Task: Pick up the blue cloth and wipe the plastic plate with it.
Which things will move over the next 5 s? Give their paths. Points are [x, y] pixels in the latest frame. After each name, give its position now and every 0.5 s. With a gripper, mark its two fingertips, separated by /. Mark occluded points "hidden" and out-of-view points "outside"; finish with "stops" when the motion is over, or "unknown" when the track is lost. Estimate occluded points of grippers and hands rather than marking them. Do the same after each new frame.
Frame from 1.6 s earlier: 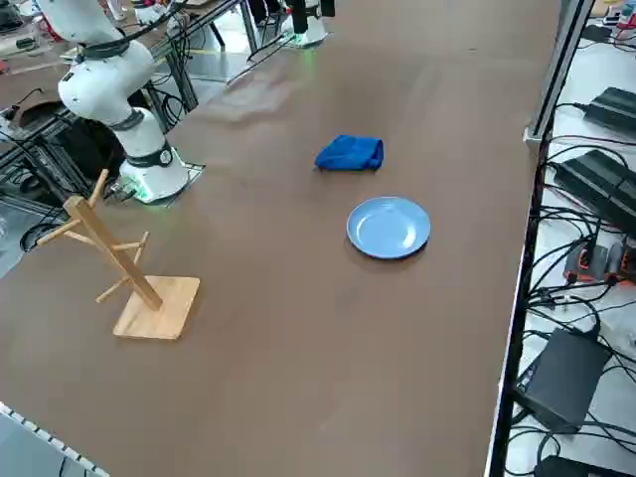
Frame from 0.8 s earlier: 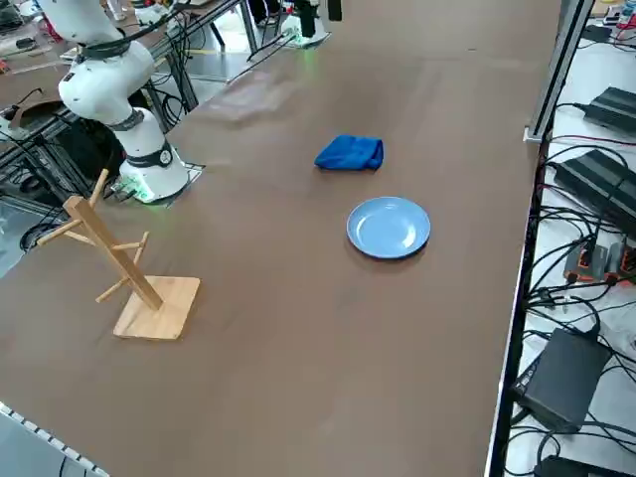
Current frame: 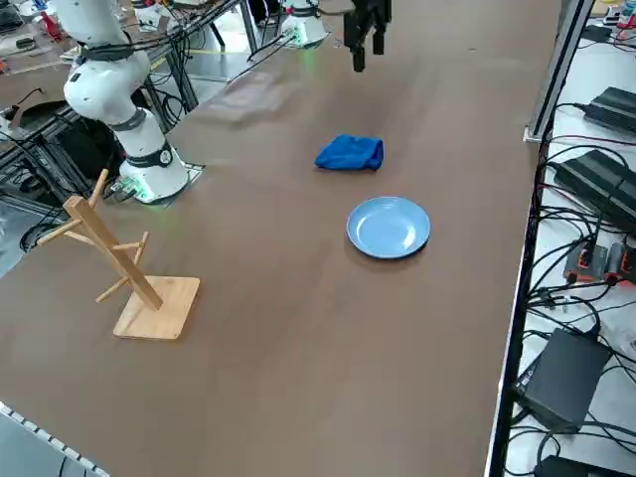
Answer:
gripper: [360, 71]/[380, 54] [373, 109]/[392, 92] [366, 133]/[386, 116] [348, 140]/[367, 125] [342, 144]/[361, 128] [343, 145]/[361, 128] [343, 154]/[361, 137] [343, 161]/[361, 145] [350, 162]/[360, 153] [355, 159]/[359, 155] [357, 159]/[361, 155]

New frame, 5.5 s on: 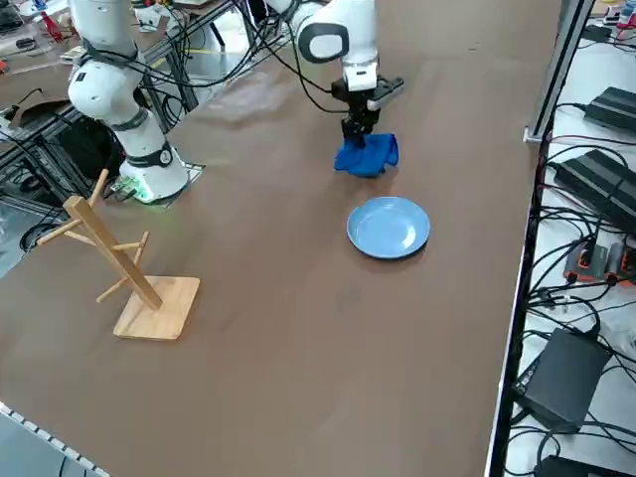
blue cloth: [367, 155] [368, 158] [370, 160] [372, 167] [376, 186] [380, 205] [382, 222] [381, 231] stops
gripper: [363, 149]/[366, 146] [361, 138]/[365, 136] [364, 140]/[368, 137] [365, 162]/[369, 158] [370, 192]/[373, 189] [373, 205]/[377, 201] [376, 220]/[379, 216] [372, 231]/[375, 227] [374, 239]/[377, 235] stops

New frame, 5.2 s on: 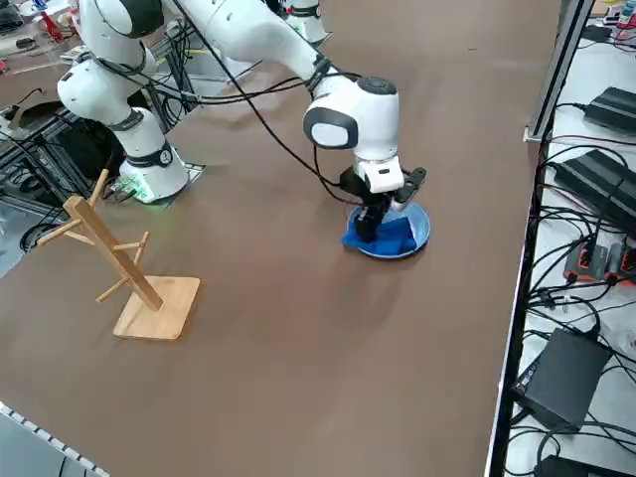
blue cloth: [380, 235] [385, 227] [390, 222] [394, 227] [397, 232] [396, 232] [396, 230] [398, 228] [401, 226] [398, 226] [393, 226]
gripper: [373, 241]/[376, 237] [377, 231]/[380, 227] [389, 218]/[392, 214] [400, 223]/[403, 219] [396, 242]/[399, 238] [393, 247]/[395, 243] [384, 229]/[387, 226] [387, 218]/[389, 214] [400, 222]/[403, 218] [399, 236]/[402, 232] [392, 240]/[395, 236]

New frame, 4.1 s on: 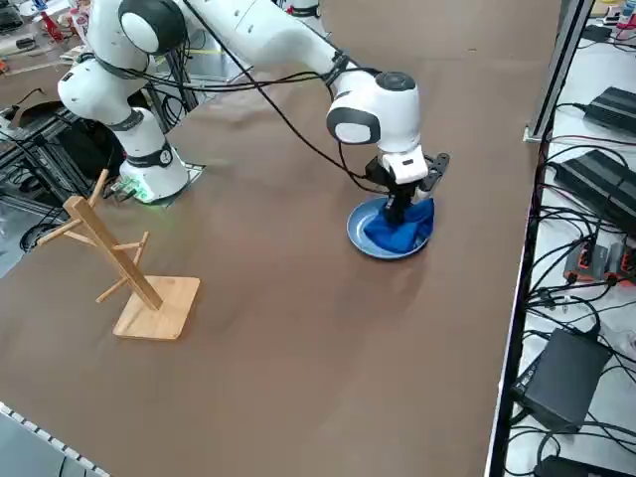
blue cloth: [401, 226] [396, 226] [392, 226] [387, 227] [395, 228] [404, 229] [403, 232] [396, 232] [394, 227] [392, 222] [396, 226]
gripper: [401, 225]/[404, 221] [398, 239]/[400, 235] [389, 238]/[391, 234] [383, 226]/[386, 222] [389, 217]/[392, 214] [407, 225]/[409, 220] [403, 245]/[406, 240] [383, 243]/[386, 239] [377, 221]/[380, 217] [385, 217]/[387, 213] [402, 223]/[405, 219]

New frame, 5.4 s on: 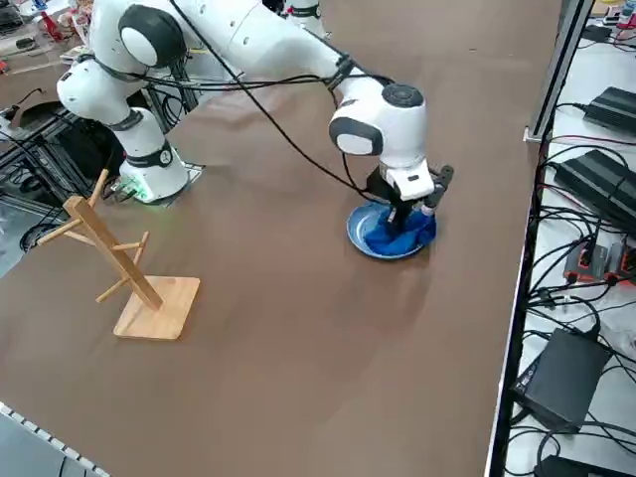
blue cloth: [400, 232] [396, 229] [392, 226] [391, 226] [394, 230] [395, 228] [388, 210] [382, 193] [382, 147] [374, 128] [359, 135]
gripper: [400, 235]/[403, 231] [389, 241]/[391, 237] [388, 229]/[390, 225] [395, 225]/[398, 221] [404, 233]/[406, 229] [390, 235]/[392, 231] [377, 213]/[380, 209] [378, 188]/[381, 184] [383, 140]/[386, 137] [370, 108]/[373, 105] [354, 121]/[357, 118]

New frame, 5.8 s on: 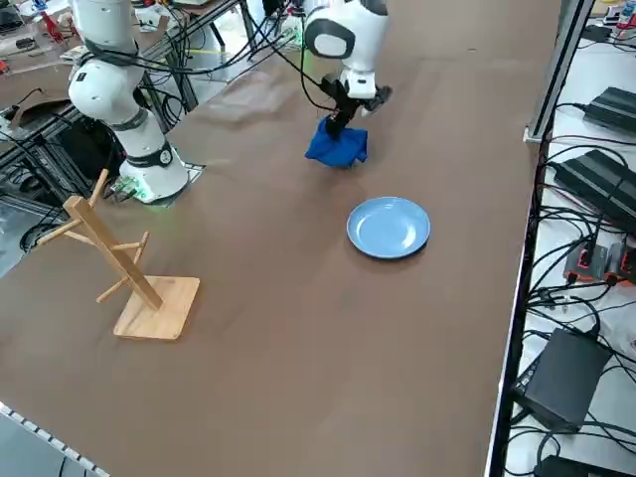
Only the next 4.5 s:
gripper: [335, 140]/[338, 138] [330, 146]/[334, 143] [330, 144]/[345, 131] [340, 137]/[358, 121] [357, 145]/[375, 128] [361, 170]/[377, 149] [345, 148]/[364, 127] [330, 78]/[352, 60] [304, 56]/[329, 39] [299, 56]/[326, 36]

